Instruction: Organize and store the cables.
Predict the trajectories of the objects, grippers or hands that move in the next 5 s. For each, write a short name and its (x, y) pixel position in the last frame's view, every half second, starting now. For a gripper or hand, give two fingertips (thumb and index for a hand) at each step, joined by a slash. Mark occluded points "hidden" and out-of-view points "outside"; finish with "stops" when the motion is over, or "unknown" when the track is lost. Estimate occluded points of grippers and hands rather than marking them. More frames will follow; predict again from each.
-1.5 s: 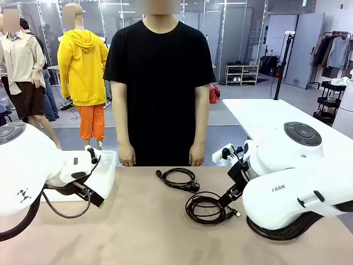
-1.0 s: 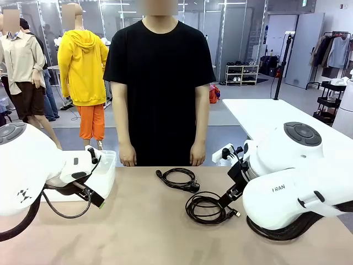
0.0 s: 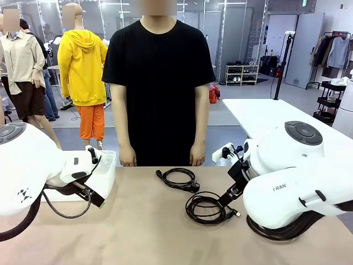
black power cord with round plug: (178, 180) (178, 180) (178, 180) (178, 180) (178, 180) (181, 176) (197, 139) (225, 107) (237, 104) (240, 106) (242, 105)
hand on the left: (136, 165)/(132, 168) (146, 163)/(143, 167) (157, 162)/(154, 166) (169, 159)/(168, 165) (172, 174)/(167, 185) (175, 171)/(173, 181) (198, 130)/(195, 134) (231, 103)/(227, 108) (250, 100)/(248, 107) (254, 105)/(249, 110) (255, 105)/(252, 110)
hand on the right: (191, 162)/(194, 166) (198, 162)/(201, 166) (206, 162)/(208, 166) (214, 160)/(215, 165) (206, 153)/(205, 158) (196, 148)/(196, 153) (214, 140)/(217, 147) (234, 101)/(228, 109) (252, 97)/(248, 104) (254, 98)/(254, 107) (257, 99)/(254, 107)
robot's left gripper: (101, 205)/(83, 193) (95, 192)/(80, 179) (45, 174)/(40, 159) outside outside stops
robot's right gripper: (240, 190)/(222, 204) (247, 172)/(232, 187) (277, 155)/(271, 169) (325, 162)/(326, 178) outside outside outside outside outside outside (321, 147)/(310, 152)

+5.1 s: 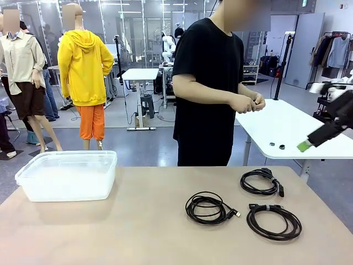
black power cord with round plug: (243, 105) (245, 104) (246, 103) (242, 105) (239, 107) (242, 108) (255, 106) (253, 109) (252, 112) (252, 109) (253, 101)
thick black coiled power cord: (262, 182) (262, 182) (262, 182) (262, 182) (262, 182) (262, 182) (262, 182) (261, 182) (260, 180) (261, 175) (262, 173)
small grey velcro tie: (282, 147) hidden hidden hidden hidden hidden hidden hidden (255, 109) (255, 101) (253, 94)
hand on the left: (255, 105)/(252, 110) (258, 100)/(255, 106) (257, 97)/(255, 104) (248, 101)/(246, 109) (244, 104)/(243, 113) (254, 113)/(255, 118) (271, 137)/(277, 139) (262, 121)/(267, 125) (254, 107)/(258, 111) (254, 99)/(258, 103) (252, 94)/(254, 99)
hand on the right: (257, 99)/(254, 107) (259, 95)/(257, 103) (259, 92)/(257, 100) (249, 92)/(248, 100) (242, 93)/(241, 100) (242, 94)/(243, 100) (254, 96)/(253, 101) (254, 98)/(252, 103) (253, 99)/(251, 104) (252, 95)/(252, 100) (255, 90)/(253, 94)
robot's right gripper: (313, 146)/(301, 149) (300, 152)/(282, 153) (292, 173)/(273, 173) (288, 175)/(269, 177) (288, 175)/(269, 177) (287, 177)/(268, 179) (278, 182)/(271, 182) (274, 182)/(274, 182) (273, 181)/(270, 181) (275, 174)/(271, 174) (277, 172)/(273, 171)

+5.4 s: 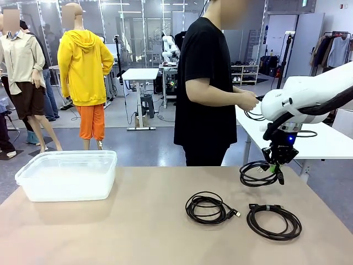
black power cord with round plug: (255, 107) (257, 106) (256, 106) (254, 106) hidden hidden hidden hidden hidden (246, 100) (245, 99)
thick black coiled power cord: (262, 173) (257, 161) (219, 167) (174, 177) (148, 201) (145, 211) (147, 218) stops
hand on the left: (255, 97)/(259, 102) (257, 94)/(259, 99) outside outside outside (251, 86)/(255, 90) (253, 83)/(258, 85) (252, 83)/(256, 86) (250, 82)/(255, 86) (254, 83)/(259, 87) (255, 81)/(260, 86)
hand on the right: (254, 94)/(253, 99) (257, 92)/(256, 97) outside outside outside outside (250, 82)/(248, 87) (249, 81)/(248, 86) (247, 80)/(246, 86) (246, 80)/(244, 85) (247, 79)/(243, 85)
robot's right gripper: (277, 171)/(273, 171) (273, 159)/(269, 159) (243, 154)/(238, 154) (192, 171)/(187, 171) (164, 196)/(159, 196) (163, 208)/(158, 208) (167, 213)/(155, 213) (174, 207)/(150, 207) (206, 182)/(182, 183) (270, 164)/(252, 170) (313, 161)/(300, 167)

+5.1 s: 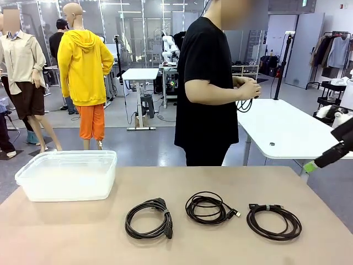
black power cord with round plug: (245, 98) (244, 96) (244, 97) (245, 98) (246, 99) (245, 99) (244, 100) (245, 100) (247, 100) (247, 103) (243, 120)
hand on the left: (255, 81)/(260, 86) (255, 80)/(260, 85) (256, 82)/(261, 86) (256, 82)/(262, 87) (257, 83)/(262, 89) (257, 85)/(262, 90) (257, 87)/(261, 91) (256, 90)/(260, 95) (255, 95)/(258, 100) (254, 97)/(254, 102) (244, 114)/(243, 121)
hand on the right: (248, 79)/(243, 84) (247, 77)/(241, 83) (249, 78)/(244, 83) (250, 79)/(245, 84) (251, 80)/(246, 85) (250, 82)/(246, 87) (249, 83)/(246, 88) (248, 86)/(246, 92) (247, 91)/(248, 97) (259, 101)/(257, 107) (257, 120)/(257, 125)
robot's left gripper: outside outside outside (34, 171)/(28, 156) (116, 198)/(98, 182) (133, 201)/(112, 186) (130, 200)/(109, 187) (155, 195)/(127, 196) (165, 202)/(138, 206) (172, 205)/(147, 211) (165, 212)/(162, 213)

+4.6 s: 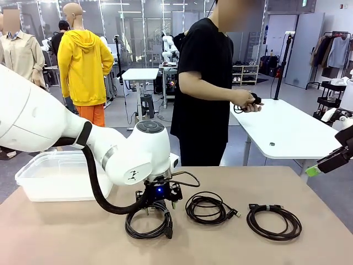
black power cord with round plug: (247, 103) (242, 125) (237, 146) (232, 168) (240, 182) (242, 185) stops
thick black coiled power cord: (149, 219) (145, 213) (142, 208) (138, 202) (103, 182) (63, 168) (41, 162) (49, 165) (61, 168) (74, 174) (74, 174)
small grey velcro tie: hidden hidden hidden (236, 177) (245, 191) (247, 193) (245, 192) stops
hand on the left: (253, 97)/(253, 102) (241, 118)/(241, 126) (230, 139)/(229, 150) (218, 160)/(217, 174) (219, 167)/(218, 181) (241, 173)/(245, 183) (256, 180)/(264, 185) (252, 184)/(260, 190) (233, 177)/(239, 185) (194, 164)/(191, 170) (196, 160)/(196, 165)
hand on the right: (263, 104)/(259, 109) (256, 124)/(256, 129) (249, 144)/(254, 149) (242, 165)/(252, 168) (243, 162)/(254, 170) (235, 151)/(242, 158) (227, 142)/(229, 148) (223, 143)/(225, 148) (223, 147)/(225, 152) (223, 150)/(224, 155) (222, 152)/(224, 157)
robot's left gripper: (173, 206)/(149, 211) (167, 212)/(161, 213) (167, 212)/(162, 213) (162, 195)/(157, 196) (135, 174)/(129, 173) (88, 157)/(82, 157) (60, 153)/(54, 153) (73, 158)/(68, 158) (83, 164)/(71, 163) (85, 160)/(70, 159) (89, 157)/(65, 157)

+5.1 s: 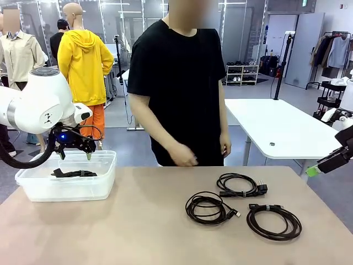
thin black coiled USB cable: (211, 208) (210, 208) (185, 182) (220, 134) (239, 112) (245, 100) (244, 100) (243, 103) (247, 103) (252, 103) (257, 103)
hand on the left: (196, 159)/(197, 165) (203, 192)/(206, 202) (196, 171)/(193, 177) (227, 126)/(222, 132) (239, 108)/(235, 114) (246, 97)/(247, 103) (249, 97)/(250, 103) (251, 100)/(249, 106) (255, 110)/(255, 116) (259, 122)/(262, 127) (263, 134)/(270, 139)
hand on the right: (222, 152)/(224, 157) (222, 147)/(223, 152) (227, 147)/(227, 152) (229, 137)/(227, 150) (241, 114)/(242, 123) (249, 99)/(247, 107) (251, 96)/(248, 105) (251, 97)/(250, 105) (255, 98)/(253, 105) (259, 98)/(257, 104) (264, 98)/(261, 103)
robot's left gripper: (88, 158)/(65, 157) (88, 158)/(64, 157) (88, 158)/(64, 157) (85, 150)/(62, 148) (46, 152)/(30, 146) outside outside stops
robot's right gripper: (319, 165)/(309, 173) (318, 165)/(309, 173) (318, 165)/(309, 173) (318, 165)/(309, 173) (318, 165)/(309, 173) (318, 165)/(309, 173) (318, 165)/(309, 173) (318, 165)/(309, 173) (318, 165)/(309, 173) (315, 163)/(306, 173) (281, 150)/(273, 163)

